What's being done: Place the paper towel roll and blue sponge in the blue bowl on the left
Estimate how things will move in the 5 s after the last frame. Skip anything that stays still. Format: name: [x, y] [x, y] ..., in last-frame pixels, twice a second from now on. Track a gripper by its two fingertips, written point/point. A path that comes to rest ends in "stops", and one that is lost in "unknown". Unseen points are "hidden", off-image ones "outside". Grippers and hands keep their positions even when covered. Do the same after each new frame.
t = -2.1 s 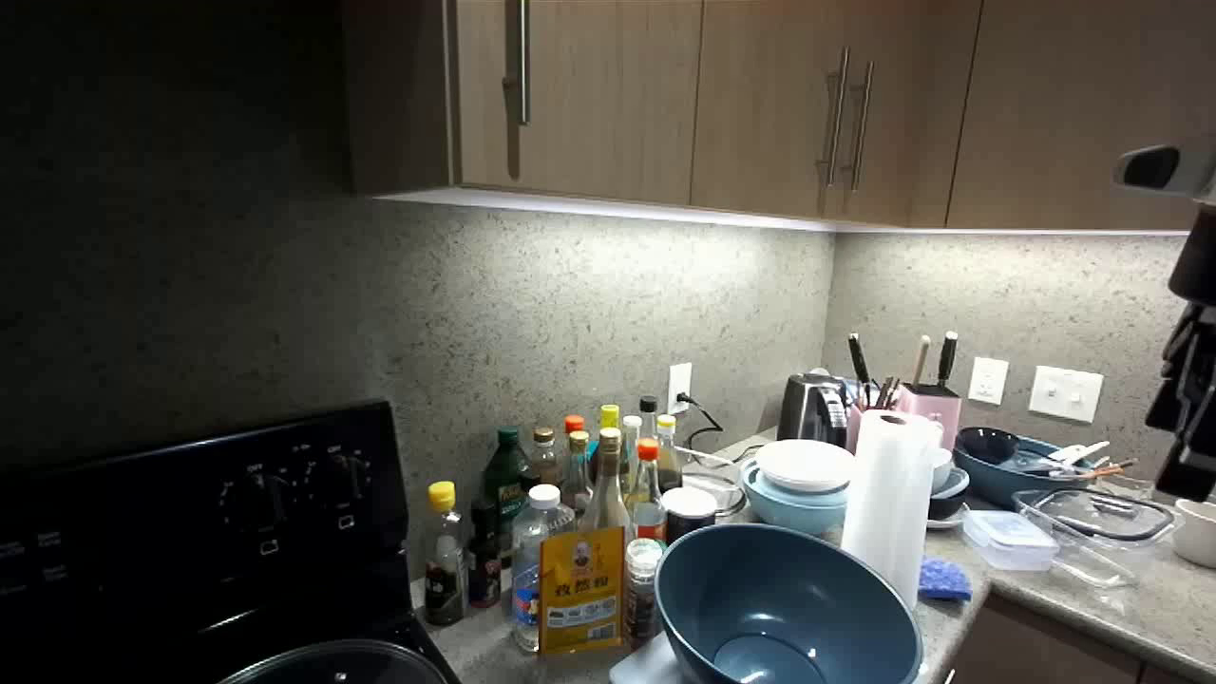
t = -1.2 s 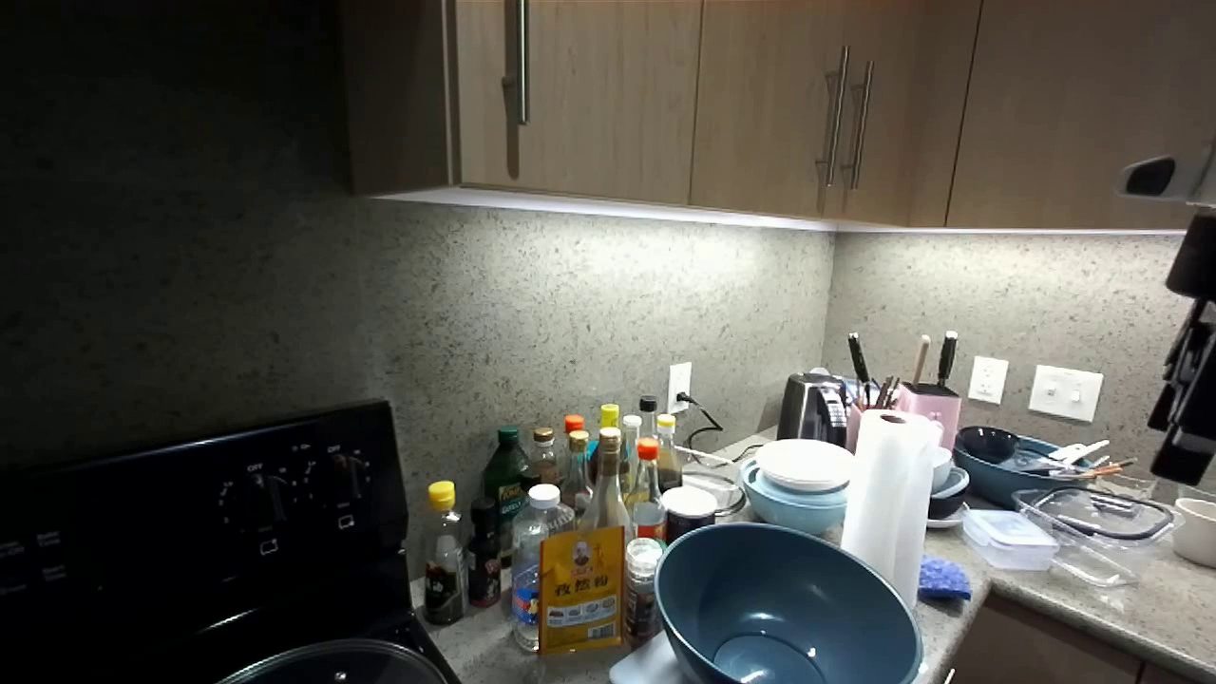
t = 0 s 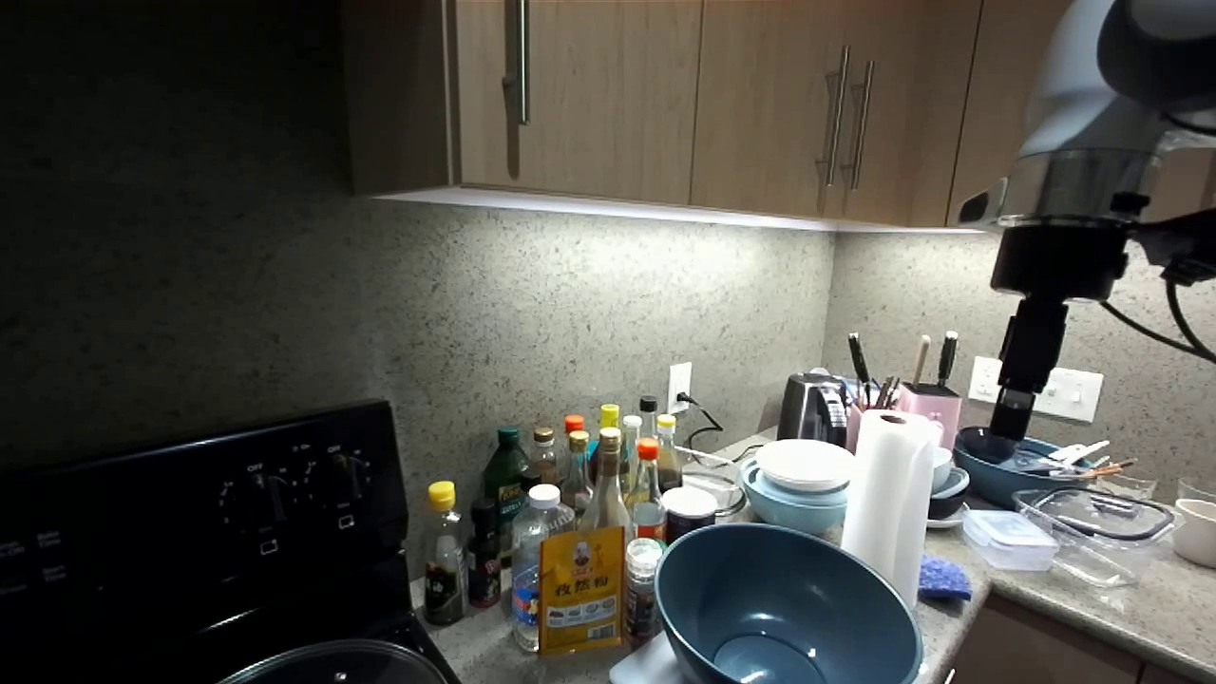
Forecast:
gripper: [1011, 423]/[1008, 437] [1004, 456]/[986, 463] [1006, 459]/[987, 468] [1053, 460]/[1022, 462] [1076, 475]/[1036, 476] [1044, 463]/[1005, 468] [1044, 446]/[1007, 456] [1042, 446]/[1005, 456] [987, 427]/[952, 441] [946, 411]/[917, 428] [897, 404]/[876, 425]

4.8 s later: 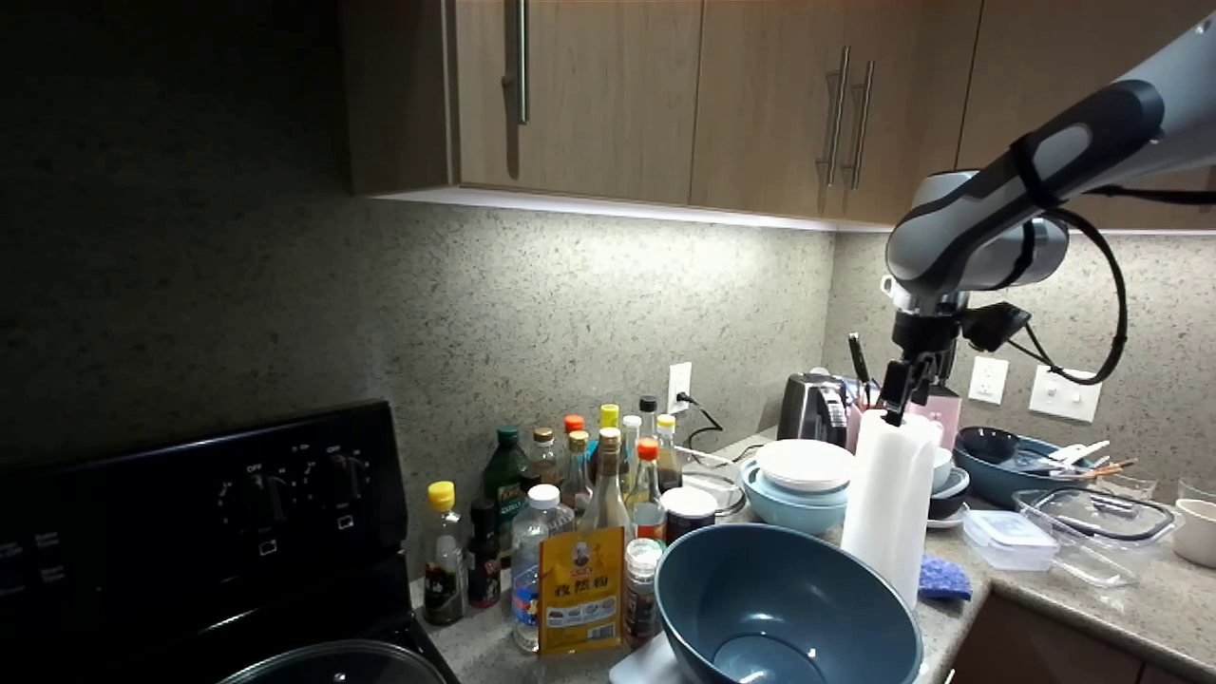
white paper towel roll: [885, 513] [885, 513] [885, 513] [885, 513] [885, 513] [885, 513] [884, 507] [883, 491] [882, 463] [880, 435] [872, 428]
gripper: [920, 405]/[895, 424] [883, 408]/[863, 429] [898, 412]/[875, 432] [895, 425]/[871, 445] [901, 453]/[876, 472] [896, 453]/[882, 463] [889, 452]/[885, 455] [886, 430]/[882, 433] [889, 407]/[885, 410] [890, 378]/[886, 382] [875, 365]/[872, 369]

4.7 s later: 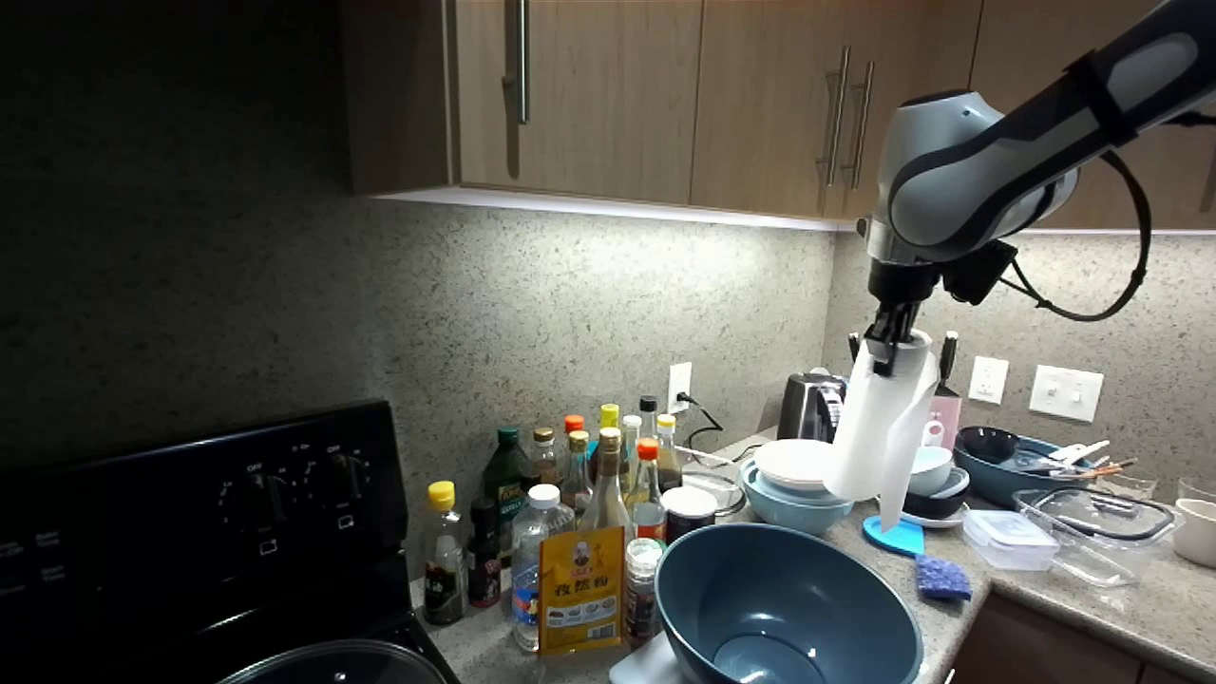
white paper towel roll: [880, 422] [865, 433] [850, 445] [839, 450] [836, 443] [833, 436] [829, 446] [823, 470] [831, 511] [840, 546] [849, 580]
gripper: [887, 370]/[883, 373] [860, 366]/[856, 369] [848, 376]/[844, 379] [871, 408]/[866, 411] [883, 396]/[877, 400] [867, 384]/[862, 388] [842, 383]/[836, 387] [847, 411]/[841, 414] [863, 455]/[858, 459] [867, 468]/[862, 472] [884, 462]/[867, 474]

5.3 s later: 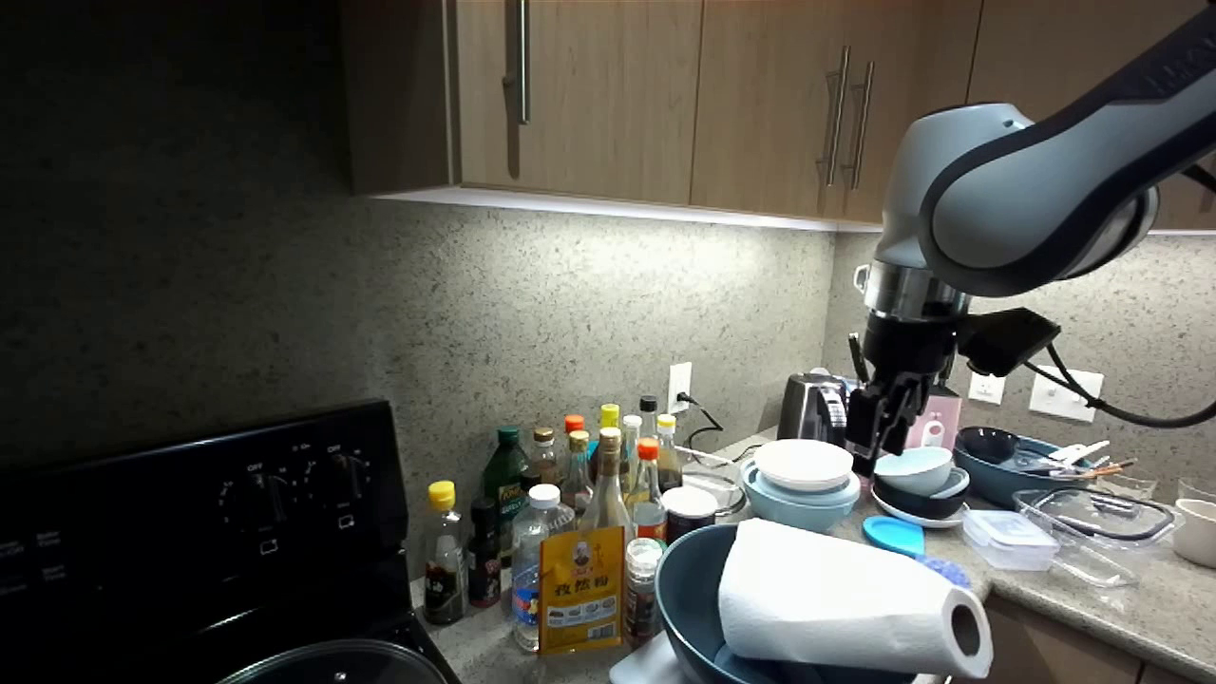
gripper: [891, 453]/[864, 472] [902, 440]/[864, 466] [902, 440]/[863, 466] [908, 444]/[867, 466] [927, 467]/[882, 488] [957, 488]/[905, 505] [995, 517]/[940, 532] [999, 530]/[944, 545] [1011, 537]/[953, 545] [1011, 540]/[952, 546] [999, 552]/[943, 557]

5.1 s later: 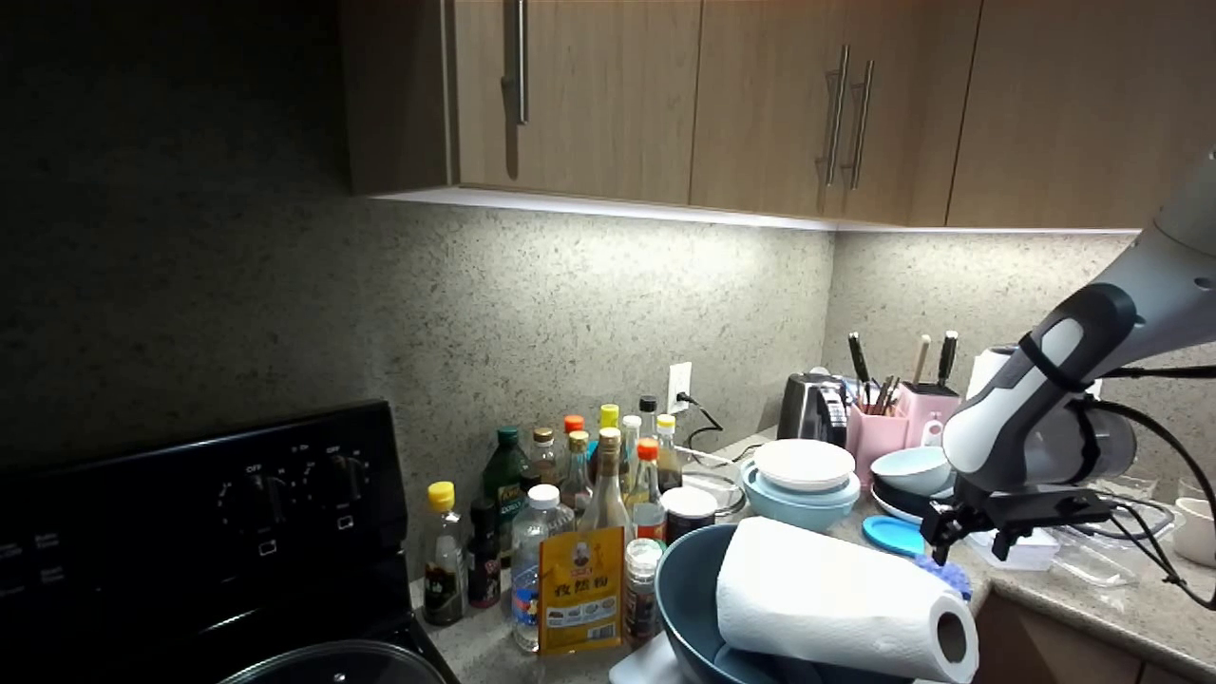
gripper: [997, 558]/[941, 562] [984, 586]/[931, 591] [981, 596]/[928, 602] [981, 596]/[928, 602] [986, 592]/[934, 599] [984, 589]/[932, 597] [971, 597]/[938, 602] [956, 597]/[943, 599] [968, 595]/[939, 599] [980, 592]/[930, 601] [980, 592]/[930, 601]

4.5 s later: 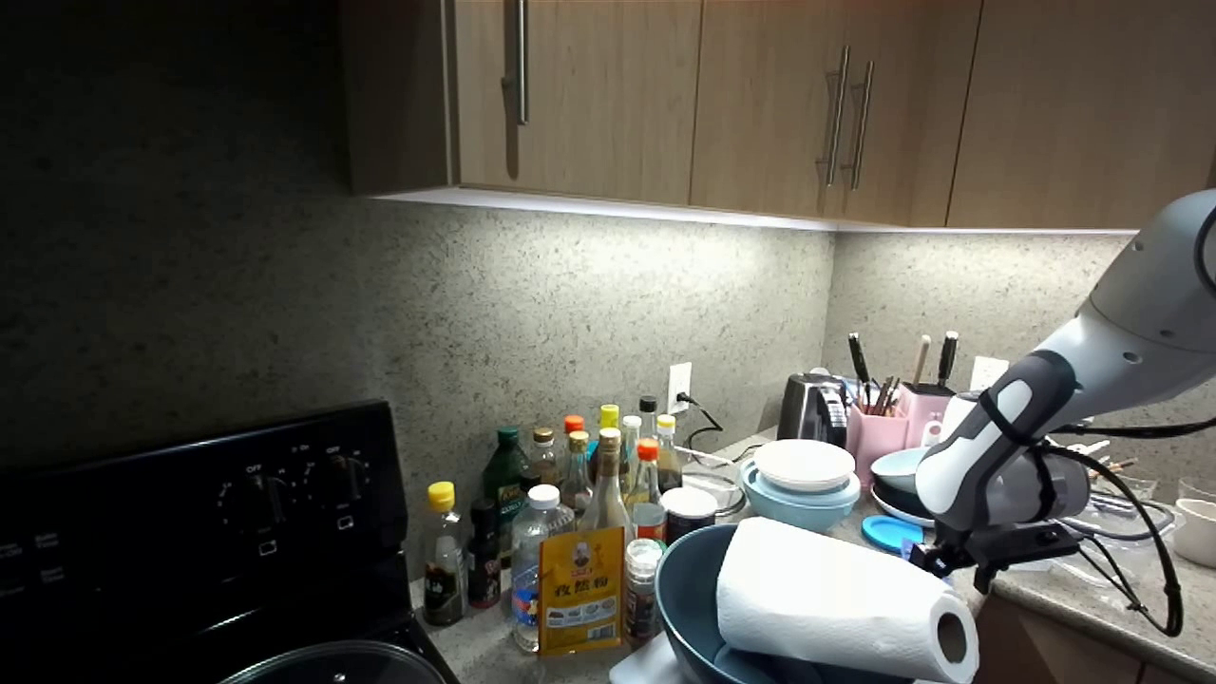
gripper: [979, 592]/[929, 601] [981, 592]/[931, 601] [988, 584]/[937, 593] [983, 580]/[933, 589] [944, 558]/[895, 568] [948, 561]/[899, 571] [948, 571]/[899, 581] [947, 571]/[898, 580] [939, 575]/[905, 581] [924, 569]/[911, 572] [920, 567]/[911, 569]

